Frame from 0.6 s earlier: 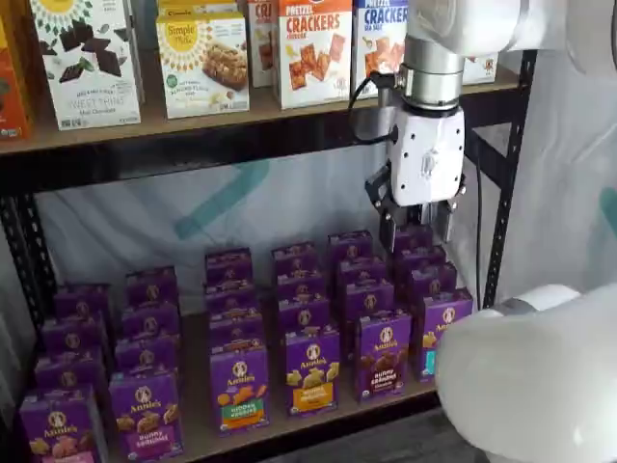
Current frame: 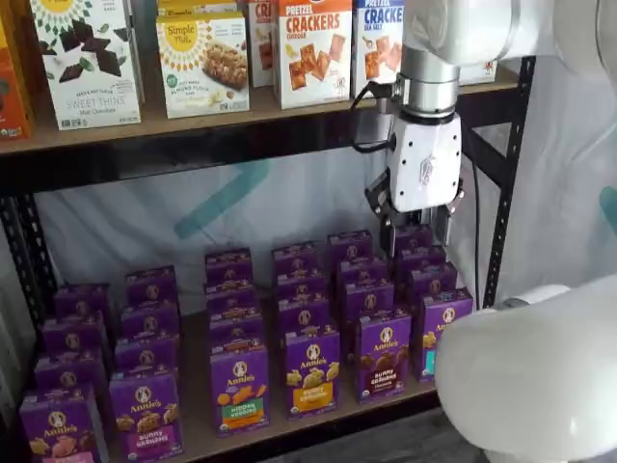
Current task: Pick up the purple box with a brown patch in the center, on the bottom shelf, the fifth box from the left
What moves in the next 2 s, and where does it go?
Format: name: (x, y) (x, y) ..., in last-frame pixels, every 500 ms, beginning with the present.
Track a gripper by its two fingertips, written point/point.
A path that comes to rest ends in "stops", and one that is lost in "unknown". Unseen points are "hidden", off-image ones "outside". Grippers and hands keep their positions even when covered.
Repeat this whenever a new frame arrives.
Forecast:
robot gripper: (389, 257)/(443, 246) (380, 281)/(430, 271) (372, 310)/(419, 302) (374, 334)/(418, 326) (376, 345)/(418, 338)

